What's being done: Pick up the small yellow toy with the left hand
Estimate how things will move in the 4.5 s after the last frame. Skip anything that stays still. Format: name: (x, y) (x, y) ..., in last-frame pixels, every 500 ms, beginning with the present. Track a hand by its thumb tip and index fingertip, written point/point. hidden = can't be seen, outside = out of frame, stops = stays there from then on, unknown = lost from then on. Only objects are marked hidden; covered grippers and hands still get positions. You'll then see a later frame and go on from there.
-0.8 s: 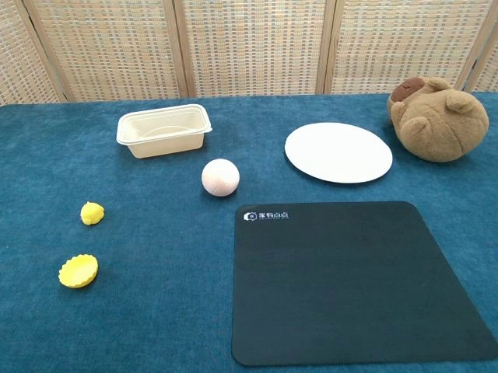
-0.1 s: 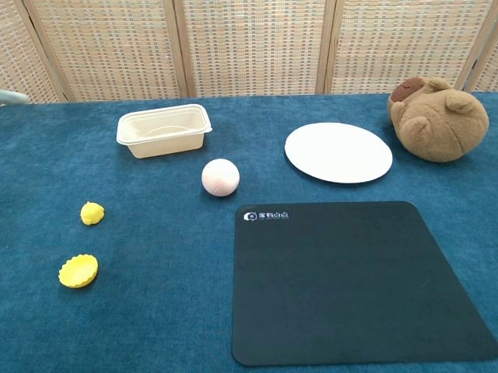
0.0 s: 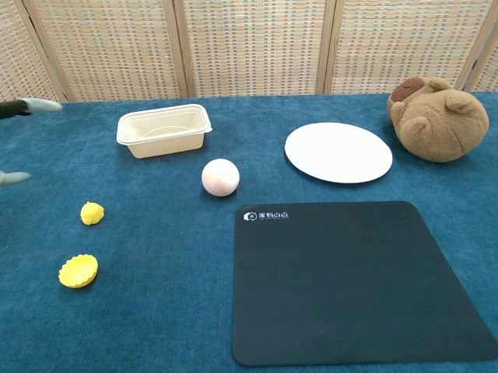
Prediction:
small yellow toy: (92, 213) (92, 213) (92, 213) (91, 213) (90, 212) (86, 191) (75, 225) (69, 254) (74, 262) (78, 269)
left robot hand: (30, 176)/(61, 107) (61, 194)/(81, 165) (79, 210)/(96, 195) (87, 219)/(105, 202) (89, 222)/(105, 208) (85, 201)/(101, 187) (70, 238)/(95, 221) (61, 268)/(91, 249) (65, 276)/(103, 247) (68, 282)/(113, 246)

